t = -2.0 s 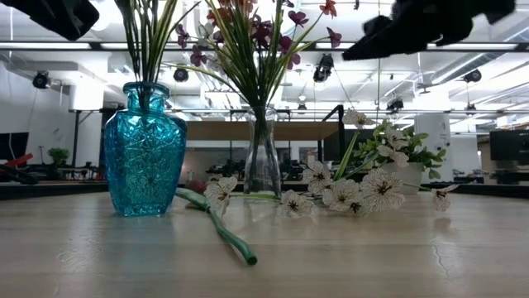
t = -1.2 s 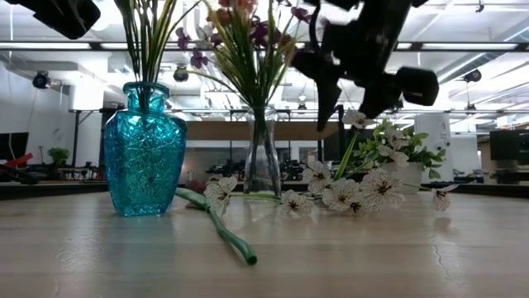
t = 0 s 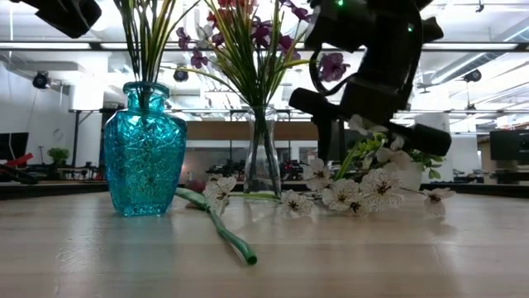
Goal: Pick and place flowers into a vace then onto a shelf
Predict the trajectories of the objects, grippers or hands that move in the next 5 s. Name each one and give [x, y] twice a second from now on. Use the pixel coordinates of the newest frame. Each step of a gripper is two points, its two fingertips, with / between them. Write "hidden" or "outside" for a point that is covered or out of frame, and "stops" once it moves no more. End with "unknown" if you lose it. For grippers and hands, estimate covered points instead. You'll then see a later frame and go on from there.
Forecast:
white flower sprig: [343, 178] [343, 179] [333, 177] [313, 131] [326, 58] [345, 25] [331, 18] [276, 18] [215, 20] [181, 24] [172, 29]
robot's right gripper: [355, 191]/[321, 177] [354, 215]/[320, 201] [352, 216]/[339, 211] [325, 177]/[325, 176] [335, 53]/[335, 53] outside outside outside outside outside outside

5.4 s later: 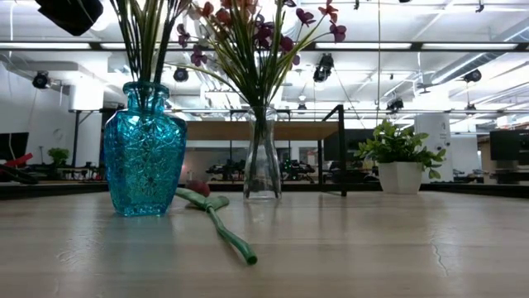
white flower sprig: [167, 33] [164, 36] [159, 40] [153, 46] [147, 46] [144, 46] stops
blue patterned glass vase: [145, 152] [144, 152] [140, 152] [134, 154] [130, 154] stops
robot's left gripper: [86, 19]/[69, 6] [86, 19]/[69, 6] [87, 19]/[69, 6] [87, 19]/[69, 6] [87, 19]/[69, 6] [87, 19]/[69, 6] [86, 19]/[69, 6] [86, 19]/[69, 6] [86, 19]/[69, 6] [86, 19]/[69, 6] [99, 13]/[86, 1]
robot's right gripper: outside outside outside outside outside outside outside outside outside outside [223, 60]/[246, 76]

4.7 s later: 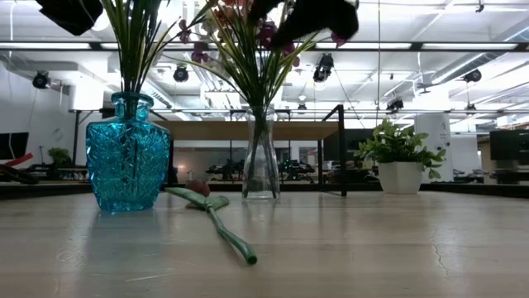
red tulip with green stem: [212, 212] [212, 212] [212, 212] [212, 212] [212, 212] [212, 212] [212, 212] [214, 213] [229, 214] [290, 214] [314, 214]
robot's left gripper: [89, 19]/[72, 7] [97, 12]/outside outside outside [115, 29]/[105, 21] [121, 61]/[112, 54] stops
robot's right gripper: [253, 24]/[270, 46] [215, 60]/[239, 78] [216, 56]/[239, 73] [217, 55]/[238, 70] [218, 55]/[238, 69] [217, 54]/[238, 70] [191, 118]/[218, 131] [179, 204]/[205, 207] [205, 234]/[221, 232] [297, 180]/[299, 177] [297, 208]/[303, 199]

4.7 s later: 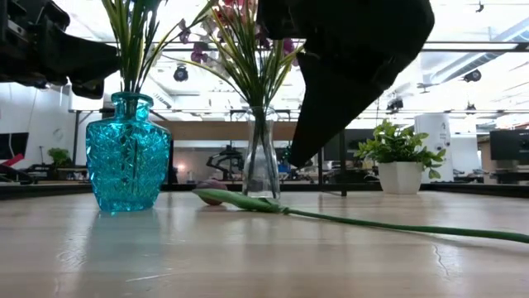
red tulip with green stem: [314, 214] [314, 214] [314, 215] [292, 209] [309, 178] [342, 86] [360, 33] hidden [450, 6] [380, 22] [329, 19]
robot's right gripper: [293, 166]/[296, 164] [301, 226]/[308, 212] [317, 244]/[324, 238] [336, 245]/[336, 245] [404, 158]/[404, 158] [426, 61]/[426, 61] [458, 15]/[458, 15] outside outside [344, 16]/[344, 16] outside

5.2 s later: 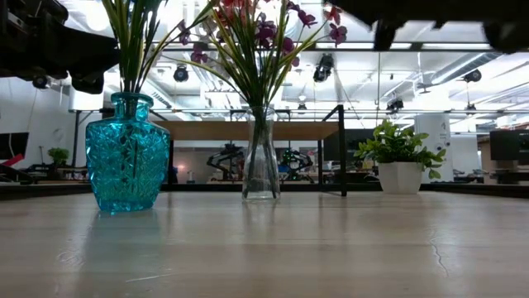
red tulip with green stem: [314, 12] [283, 21] [267, 23] [263, 23] [258, 34] [253, 51] [255, 67] [258, 75] [260, 76] stops
robot's right gripper: outside [282, 12]/[282, 12] [264, 6]/[264, 6] [263, 11]/[263, 11] [256, 21]/[256, 21] [250, 51]/[250, 51] [252, 72]/[252, 72] [260, 95]/[260, 95] [260, 97]/[261, 97] [271, 86]/[274, 90] [318, 83]/[316, 90]

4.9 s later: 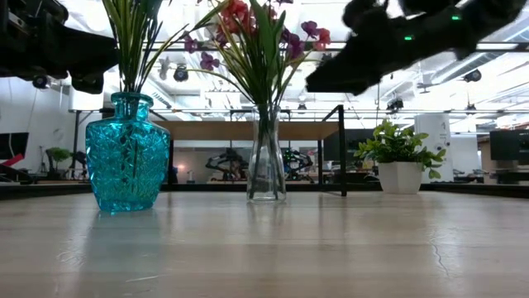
robot's left gripper: [121, 54]/[113, 48] [122, 55]/[114, 49] [123, 60]/[116, 54] [123, 61]/[116, 54] [124, 70]/[118, 62] [124, 69]/[121, 66] [126, 70]/[126, 70] stops
robot's right gripper: [304, 81]/[304, 88] [370, 73]/[365, 80] [390, 56]/[388, 59] [403, 47]/[403, 47] [401, 79]/[401, 79] [401, 79]/[401, 79] [401, 79]/[401, 79] [401, 83]/[401, 83] [401, 84]/[401, 85] [379, 91]/[375, 100] [324, 109]/[325, 114]

